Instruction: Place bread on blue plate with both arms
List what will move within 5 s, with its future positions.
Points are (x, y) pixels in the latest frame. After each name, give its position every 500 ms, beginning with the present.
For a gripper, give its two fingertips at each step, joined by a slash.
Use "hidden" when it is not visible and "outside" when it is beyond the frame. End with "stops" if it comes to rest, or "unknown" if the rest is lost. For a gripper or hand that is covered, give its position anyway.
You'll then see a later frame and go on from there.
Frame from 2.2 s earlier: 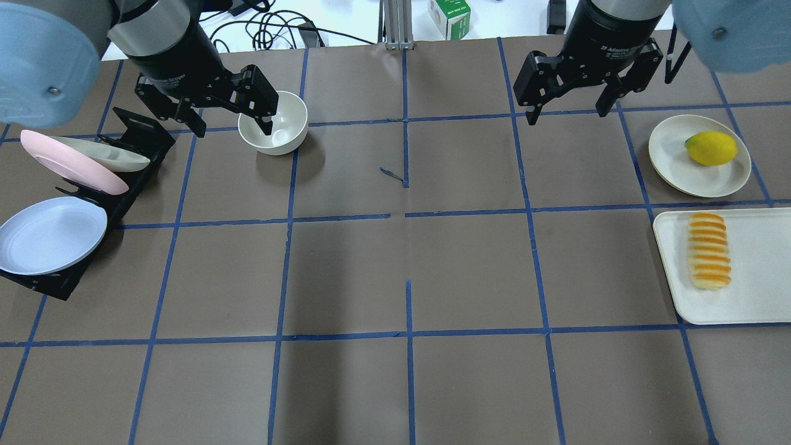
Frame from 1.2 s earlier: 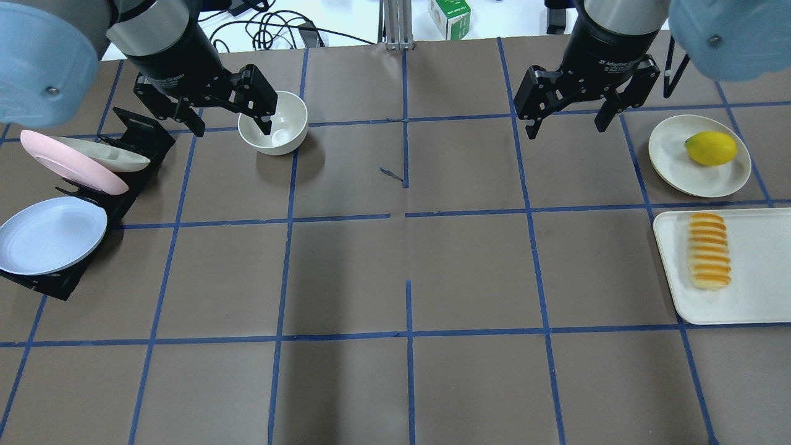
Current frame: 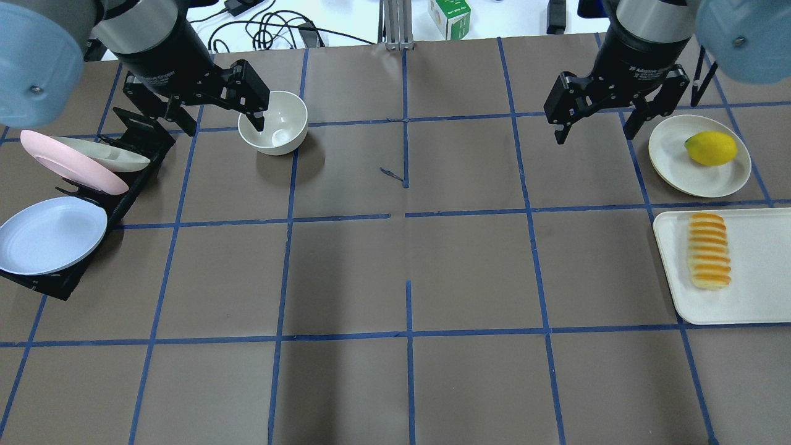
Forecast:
blue plate: (52, 235) (52, 235) (52, 235) (52, 235) (52, 235) (52, 235) (52, 235) (52, 235) (49, 237) (30, 245) (76, 225)
striped bread roll: (708, 250) (708, 250) (708, 250) (706, 252) (704, 255) (700, 258) (704, 252) (709, 234) (702, 212) (691, 197) (674, 187)
robot's left gripper: (197, 132)/(259, 127) (130, 142)/(191, 123) (13, 194)/(68, 158) outside/(1, 215) outside/(5, 239) outside/(8, 253) outside/(9, 257) outside outside outside outside
robot's right gripper: (561, 139)/(624, 136) (638, 164)/(695, 161) (675, 189)/(723, 183) (685, 212)/(728, 206) (680, 234)/(725, 233) (676, 245)/(715, 246) (699, 237)/(706, 237) (707, 222)/(715, 222) (698, 192)/(703, 192) (684, 181)/(689, 179) (677, 165)/(682, 163)

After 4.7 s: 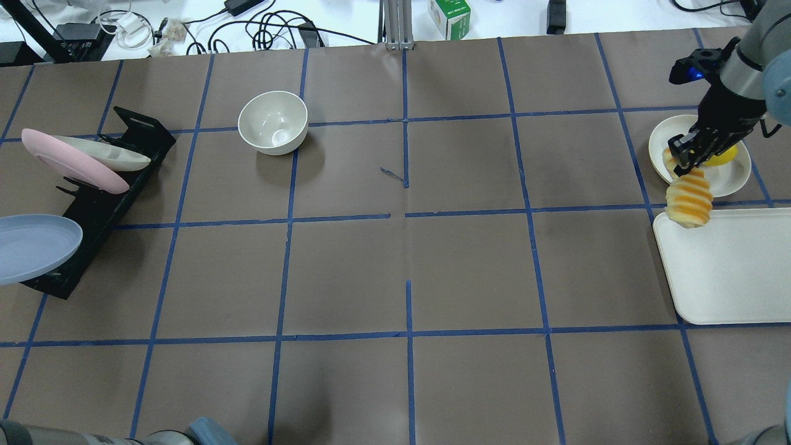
blue plate: (21, 248) (110, 210) (204, 174) (343, 174) (400, 198) (403, 205) stops
striped bread roll: (687, 193) (665, 184) (642, 176) (597, 178) (555, 187) (511, 197) (455, 200) (410, 210) (398, 208) (391, 206) (391, 206)
robot's left gripper: outside outside (145, 181)/(145, 181) (300, 194)/(300, 194) (360, 223)/(360, 223) (349, 223)/(366, 209) (308, 189)/(350, 161) (234, 176)/(296, 151) (225, 126)/(288, 121) (222, 114)/(284, 111) (219, 114)/(281, 111)
robot's right gripper: (679, 174)/(684, 173) (676, 163)/(681, 161) (633, 158)/(639, 156) (591, 159)/(597, 157) (555, 167)/(561, 166) (513, 175)/(518, 175) (452, 179)/(457, 178) (412, 189)/(417, 188) (396, 188)/(415, 187) (391, 170)/(434, 166) (479, 114)/(529, 110)

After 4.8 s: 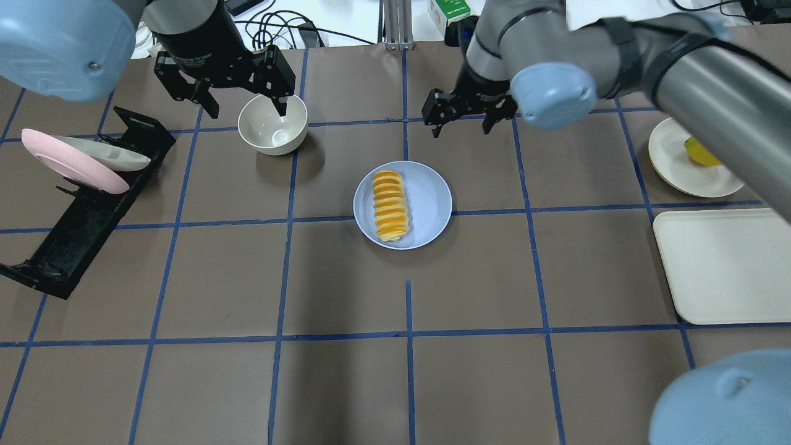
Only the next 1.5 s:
robot's right gripper: (439, 132)/(486, 130) (537, 98)/(597, 91) (531, 105)/(594, 103) (528, 108)/(590, 105)

